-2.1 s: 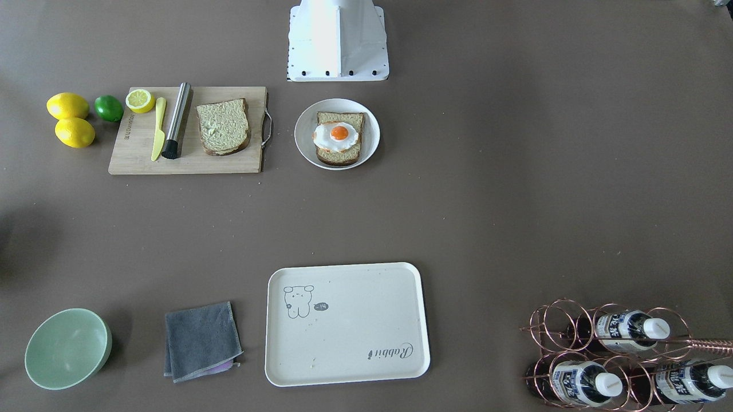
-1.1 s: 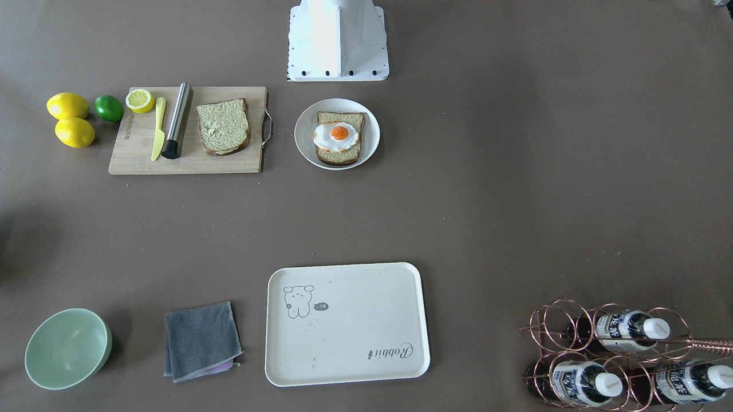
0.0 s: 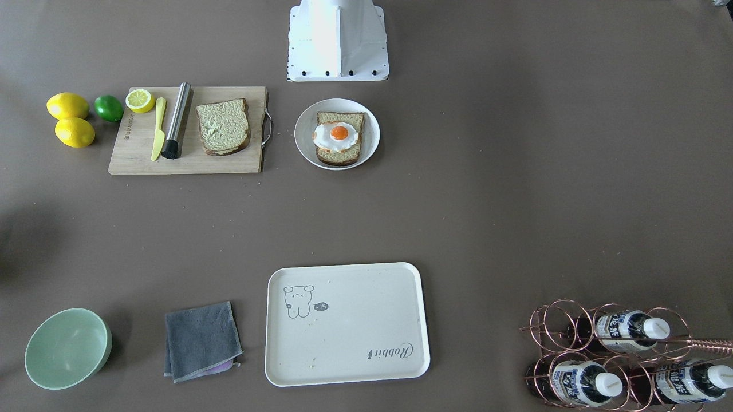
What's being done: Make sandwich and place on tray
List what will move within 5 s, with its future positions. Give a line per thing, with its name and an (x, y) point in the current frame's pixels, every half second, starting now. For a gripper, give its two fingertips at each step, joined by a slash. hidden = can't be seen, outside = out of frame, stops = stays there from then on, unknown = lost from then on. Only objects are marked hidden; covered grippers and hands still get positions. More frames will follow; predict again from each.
plain bread slice: (223, 126) (223, 126) (223, 126) (223, 126) (223, 126) (223, 126) (223, 126) (229, 127) (251, 126) (292, 123) (332, 120)
robot's right gripper: outside outside (90, 118)/(45, 127) (167, 112)/(127, 120) (207, 121)/(172, 127) (221, 119)/(191, 125) (221, 126)/(197, 131) (215, 129)/(207, 131) (221, 125)/(219, 126) (280, 118)/(279, 119) (316, 113)/(314, 113)

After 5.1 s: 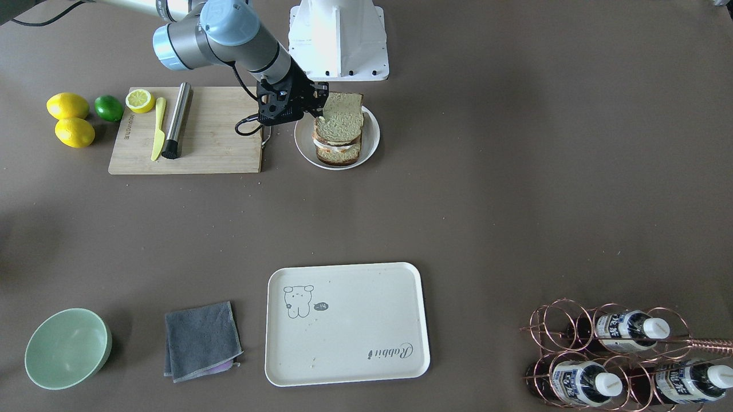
plain bread slice: (340, 119) (342, 126) (341, 127) (340, 127) (340, 127) (340, 127) (340, 127) (340, 127) (339, 127) (338, 133) (341, 151)
round white plate: (337, 134) (337, 134) (337, 134) (337, 134) (337, 134) (337, 134) (337, 134) (336, 134) (335, 134) (335, 140) (338, 160)
bread slice with fried egg: (339, 137) (339, 137) (339, 137) (339, 137) (339, 137) (339, 137) (339, 137) (339, 137) (337, 137) (337, 144) (340, 164)
robot's left gripper: outside outside outside outside/(726, 118) (664, 142)/(628, 136) (523, 144)/(491, 136) (418, 134)/(387, 127) (392, 136)/(368, 130) (379, 138)/(364, 135) (373, 138)/(369, 137) (371, 145)/(370, 145)
robot's right gripper: (319, 115)/(318, 115) (323, 122)/(322, 122) (327, 122)/(318, 123) (333, 119)/(304, 123) (302, 130)/(266, 134) (236, 149)/(199, 156) (178, 158)/(140, 168) (154, 156)/(116, 166) (144, 155)/(106, 165) (140, 155)/(102, 164) (137, 155)/(99, 164)

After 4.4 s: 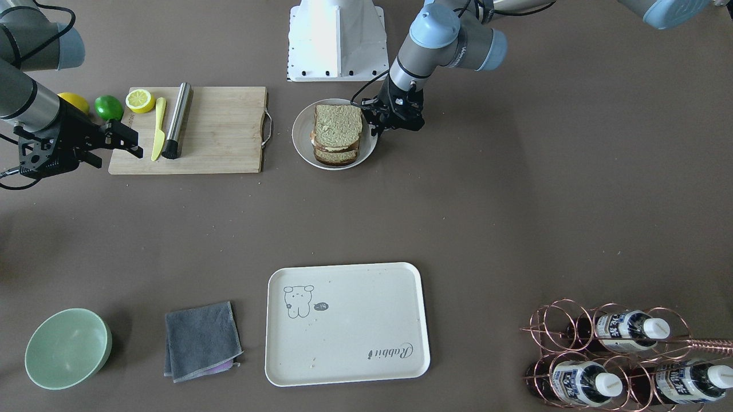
plain bread slice: (338, 127) (340, 146) (342, 164) (345, 238) (346, 296) (347, 318) stops
round white plate: (334, 134) (337, 154) (340, 174) (345, 248) (348, 307) (348, 330) stops
bread slice with fried egg: (337, 137) (339, 158) (341, 179) (346, 253) (348, 312) (349, 333) stops
robot's left gripper: (373, 138)/(369, 137) (369, 139)/(368, 139) (383, 172)/(382, 172) (393, 247)/(391, 247) (396, 300)/(394, 300) (395, 317)/(394, 317) (401, 315)/(387, 317) (430, 299)/(399, 302) (532, 243)/(486, 240) (690, 185)/(640, 175) outside/(718, 133)
robot's right gripper: (141, 155)/(103, 164) (138, 155)/(100, 164) (134, 154)/(96, 163) (133, 153)/(95, 162) (131, 154)/(93, 164) (130, 155)/(92, 165) (130, 155)/(92, 166) (116, 159)/(77, 170) (59, 162)/(15, 173) outside outside

